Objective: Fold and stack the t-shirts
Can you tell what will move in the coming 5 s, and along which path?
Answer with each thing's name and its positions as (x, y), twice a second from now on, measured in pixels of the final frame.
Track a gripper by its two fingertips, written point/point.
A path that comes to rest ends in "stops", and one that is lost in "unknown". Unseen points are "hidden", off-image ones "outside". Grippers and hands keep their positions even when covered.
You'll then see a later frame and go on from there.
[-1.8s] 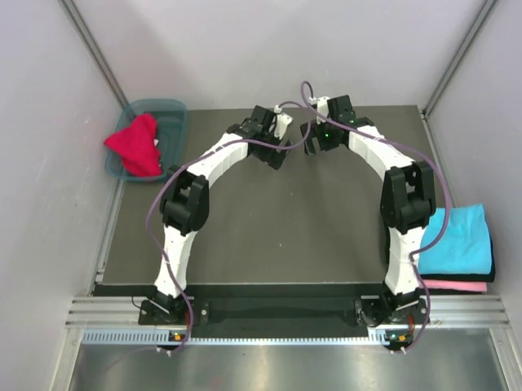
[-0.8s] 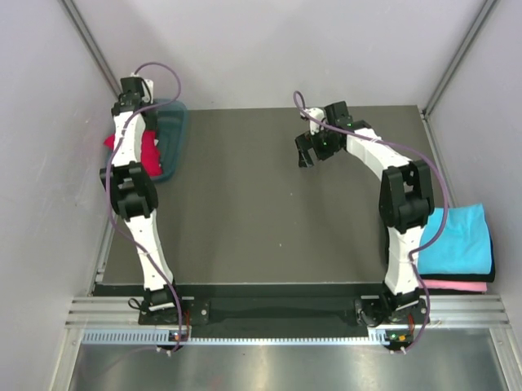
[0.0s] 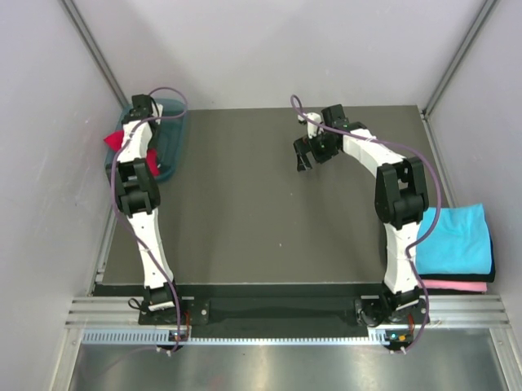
red t-shirt: (137, 147) (154, 116) (236, 147) (260, 185) (260, 214) (260, 214) (260, 214) (261, 212) (280, 166) (284, 154) (286, 177)
robot's left gripper: (145, 150)/(145, 150) (142, 114)/(142, 114) (225, 124)/(225, 124) (253, 137)/(263, 142) (205, 123)/(217, 127) (201, 135)/(214, 138) (197, 137)/(209, 140) (197, 137)/(210, 140) (193, 131)/(206, 134) (189, 123)/(202, 126) (190, 126)/(203, 130)
robot's right gripper: (298, 170)/(316, 160) (301, 148)/(321, 133) (319, 136)/(342, 115) (333, 178)/(349, 151) (303, 226)/(298, 201) (297, 222)/(290, 200) (298, 228)/(292, 215) (293, 218)/(292, 218) (276, 144)/(276, 143) (283, 112)/(283, 112) (293, 175)/(293, 170)

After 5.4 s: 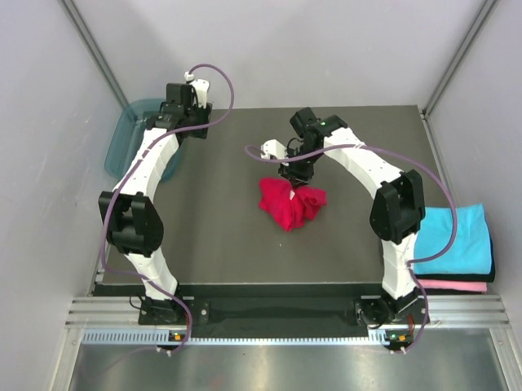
red t-shirt: (291, 202) (292, 202) (293, 204) (293, 204) (293, 204) (293, 204) (291, 192) (296, 176) (319, 161) (319, 167) (319, 167)
robot's left gripper: (192, 127)/(205, 130) (194, 127)/(207, 130) (197, 128)/(210, 131) (202, 128)/(215, 132) (202, 128)/(215, 132) (202, 129)/(215, 132) (202, 129)/(215, 132) (197, 123)/(210, 126) (250, 160)/(263, 168) (263, 165)/(274, 169) (270, 164)/(275, 166)
robot's right gripper: (294, 188)/(293, 180) (291, 184)/(290, 174) (293, 187)/(291, 176) (305, 192)/(301, 180) (302, 201)/(299, 193) (301, 199)/(299, 194) (291, 168)/(291, 168) (296, 98)/(296, 98) (339, 106)/(339, 106) (339, 130)/(339, 130) (339, 135)/(339, 135)

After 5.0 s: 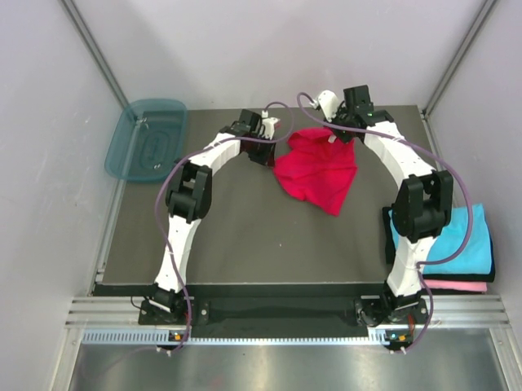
red t-shirt: (319, 167) (316, 167) (288, 153) (284, 171) (285, 186) (285, 186) (285, 186) (285, 186) (285, 186) (293, 183) (303, 179)
robot's left gripper: (271, 165)/(274, 166) (270, 155)/(270, 155) (225, 112)/(225, 112) (205, 170)/(210, 172) (232, 154)/(239, 156) (231, 160)/(238, 161) (231, 157)/(238, 158) (232, 151)/(239, 152) stops
robot's right gripper: (339, 135)/(339, 135) (338, 132)/(338, 132) (355, 128)/(355, 128) (355, 171)/(356, 170) (325, 155)/(332, 146) (292, 184)/(296, 174) (300, 167)/(301, 166) (298, 165)/(302, 158) (294, 179)/(296, 174) (315, 156)/(315, 156) (365, 149)/(371, 143)

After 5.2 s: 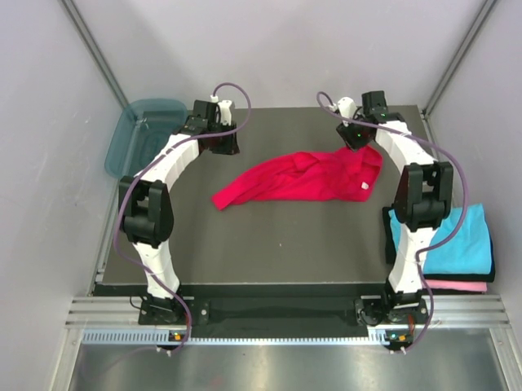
red t-shirt: (308, 178) (308, 178) (308, 178) (311, 189) (312, 190) (312, 190) (312, 190) (312, 190) (312, 190) (314, 188) (319, 183)
robot's left gripper: (232, 151)/(239, 152) (230, 152)/(237, 153) (228, 150)/(235, 151) (217, 140)/(225, 140) (218, 142)/(226, 143) (214, 142)/(222, 143) (215, 142)/(223, 144) (217, 143)/(225, 144) (222, 143)/(230, 145) (227, 146)/(235, 149) (230, 183)/(237, 188)
robot's right gripper: (348, 147)/(355, 141) (311, 163)/(318, 154) (316, 162)/(316, 162) (306, 206)/(307, 196) (360, 166)/(362, 159) (362, 178)/(363, 171) (362, 183)/(363, 176) (360, 187)/(361, 180) (361, 178)/(361, 177) (361, 146)/(361, 146) (363, 109)/(363, 109)

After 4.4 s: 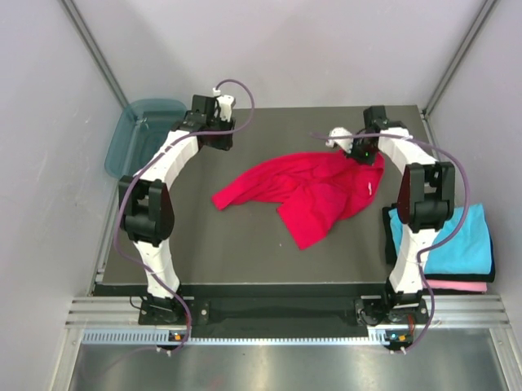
red t-shirt: (312, 190) (319, 183) (319, 183) (319, 183) (319, 183) (315, 178) (307, 158) (302, 138) (292, 164) (282, 187) (290, 169)
robot's left gripper: (224, 143)/(232, 146) (236, 177)/(242, 181) (217, 196)/(223, 201) (217, 201)/(225, 206) (218, 209)/(218, 209) (208, 162)/(208, 162) (191, 108)/(191, 108) (170, 76)/(170, 76) (188, 162)/(188, 162) (207, 187)/(208, 188) (213, 160)/(213, 160)
robot's right gripper: (360, 164)/(360, 164) (363, 106)/(363, 106) (361, 116)/(361, 116) (359, 117)/(359, 117) (358, 116)/(358, 116) (363, 108)/(363, 108) (381, 66)/(381, 66) (424, 19)/(424, 19) (401, 111)/(401, 111) (373, 138)/(373, 138) (364, 112)/(364, 112)

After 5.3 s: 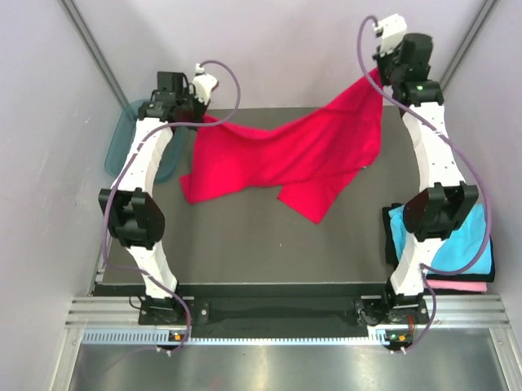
red t-shirt: (299, 152) (299, 169) (299, 194) (294, 207) (283, 205) (286, 193) (288, 181) stops
robot's left gripper: (201, 120)/(201, 120) (162, 97)/(162, 97) (108, 100)/(108, 100) (138, 93)/(138, 93) (195, 124)/(195, 124) (206, 111)/(206, 111) (209, 103)/(209, 103) (211, 103)/(211, 103) (209, 98)/(209, 98) (210, 100)/(210, 100) (210, 111)/(210, 111)
robot's right gripper: (386, 66)/(386, 66) (444, 52)/(444, 52) outside (457, 64)/(457, 64) (378, 100)/(378, 100) (369, 99)/(369, 99) (368, 87)/(368, 87) (369, 88)/(369, 88) (374, 84)/(374, 84) (374, 95)/(374, 95) (374, 108)/(374, 108)

